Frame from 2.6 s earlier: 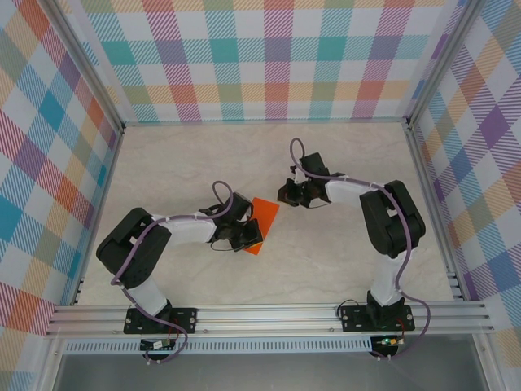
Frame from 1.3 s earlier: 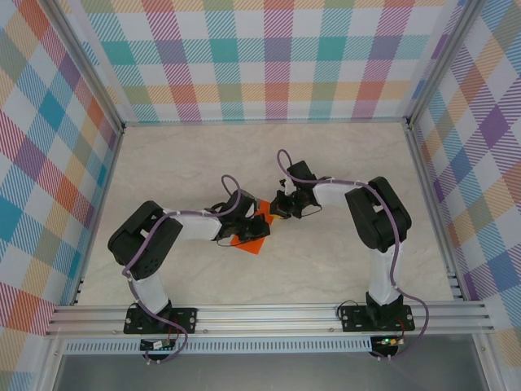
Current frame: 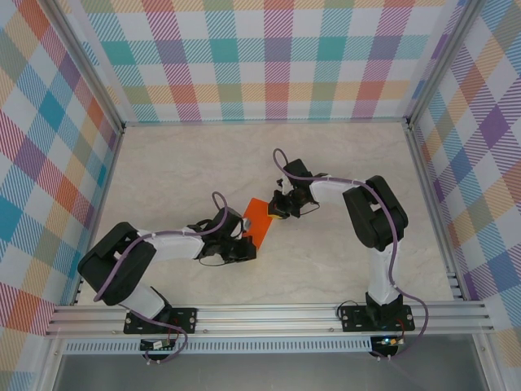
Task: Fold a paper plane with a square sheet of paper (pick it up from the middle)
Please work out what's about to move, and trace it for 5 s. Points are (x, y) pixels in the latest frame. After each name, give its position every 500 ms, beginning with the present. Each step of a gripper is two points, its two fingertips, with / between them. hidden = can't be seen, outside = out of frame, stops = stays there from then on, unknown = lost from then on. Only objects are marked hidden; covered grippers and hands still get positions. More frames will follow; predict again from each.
robot's left gripper: (256, 256)/(256, 256) (221, 226)/(230, 221) (197, 233)/(209, 224) (198, 235)/(210, 226) (205, 236)/(217, 226) (212, 241)/(225, 231) (212, 241)/(224, 231) (221, 243)/(233, 234) (232, 250)/(245, 241) (237, 254)/(250, 246) (240, 254)/(253, 247)
robot's right gripper: (270, 215)/(270, 215) (260, 213)/(260, 213) (238, 234)/(239, 234) (252, 245)/(252, 245) (258, 227)/(269, 226) (265, 245)/(275, 245) (254, 250)/(263, 252) (253, 234)/(263, 235) (257, 233)/(267, 235) stops

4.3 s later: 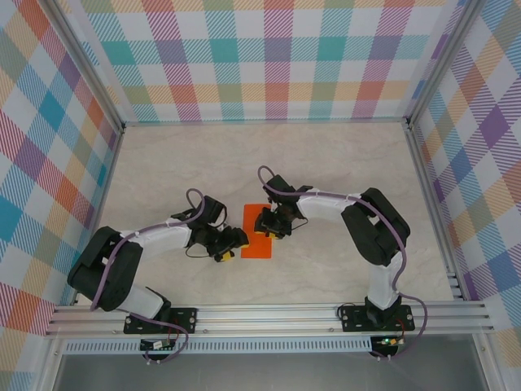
robot's left gripper: (235, 255)/(248, 246) (240, 253)/(252, 246) (241, 254)/(252, 247) (240, 252)/(251, 246) (241, 253)/(253, 249) (242, 253)/(253, 250) (242, 253)/(253, 250) (247, 251)/(256, 249) (248, 247)/(256, 245) (246, 248)/(256, 246) (249, 245)/(259, 243)

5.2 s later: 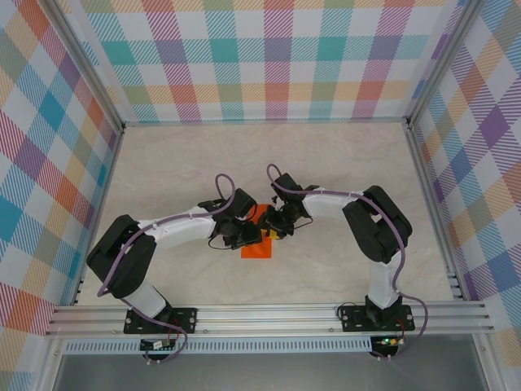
robot's left gripper: (247, 243)/(258, 241) (247, 235)/(256, 232) (251, 240)/(259, 237) (255, 239)/(260, 236) (256, 236)/(265, 232) (258, 234)/(268, 230) (259, 234)/(264, 231) (260, 234)/(265, 232) stops
robot's right gripper: (259, 233)/(267, 237) (259, 233)/(267, 237) (259, 234)/(267, 237) (263, 234)/(267, 235) (273, 233)/(278, 236) (277, 238)/(287, 241) (267, 236)/(272, 237) stops

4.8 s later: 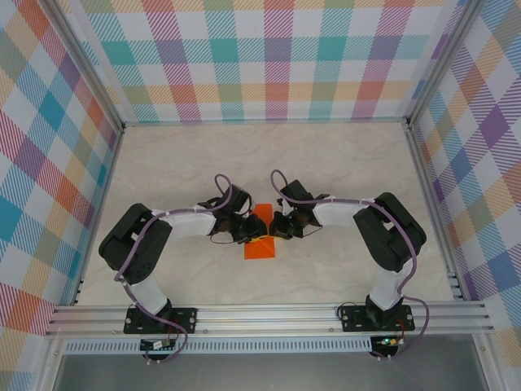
robot's right gripper: (270, 235)/(271, 236) (270, 235)/(272, 236) (270, 235)/(271, 235) (272, 232)/(275, 233) (273, 235)/(275, 236) (268, 250)/(269, 250) (271, 252)/(272, 252) (269, 253)/(270, 253) (273, 256)/(274, 256) (269, 251)/(270, 251) (275, 256)/(276, 256)

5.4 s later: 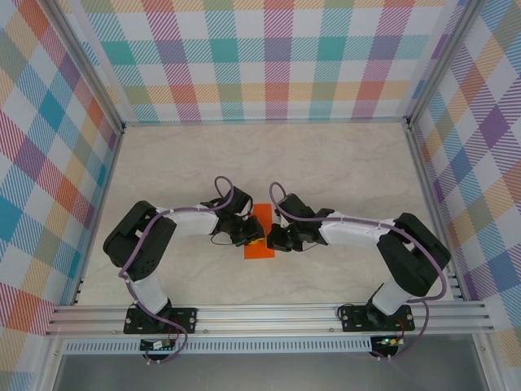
robot's left gripper: (260, 239)/(262, 238) (260, 239)/(262, 238) (252, 232)/(255, 231) (248, 230)/(251, 229) (244, 217)/(247, 217) (259, 236)/(260, 235) (257, 237)/(258, 236) (252, 233)/(253, 233) stops
robot's right gripper: (268, 246)/(270, 247) (269, 252)/(270, 252) (270, 252)/(271, 252) (270, 252)/(271, 252) (270, 252)/(271, 252) (270, 252)/(271, 252) (270, 252)/(271, 253) (270, 252)/(271, 252) (260, 242)/(261, 242) stops

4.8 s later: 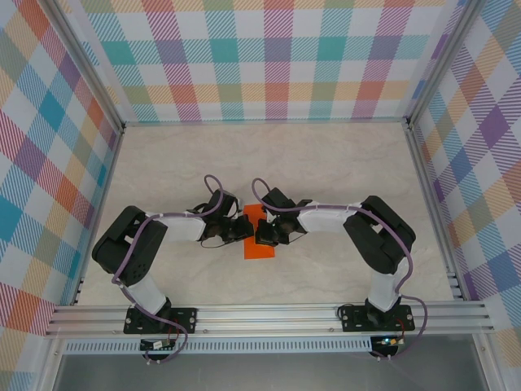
robot's left gripper: (253, 233)/(253, 233) (252, 233)/(252, 233) (253, 233)/(253, 233) (253, 233)/(253, 233) (253, 232)/(253, 232) (260, 232)/(260, 232) (262, 240)/(262, 239) (258, 238)/(258, 238) (249, 233)/(249, 233) (240, 228)/(240, 228) (223, 216)/(233, 211)
robot's right gripper: (257, 243)/(258, 243) (264, 250)/(265, 250) (278, 256)/(279, 256) (266, 245)/(267, 245) (270, 249)/(271, 249) (270, 249)/(271, 250) (270, 250)/(271, 250) (270, 250)/(271, 250) (269, 251)/(270, 251) (269, 250)/(270, 250) (266, 239)/(276, 240)

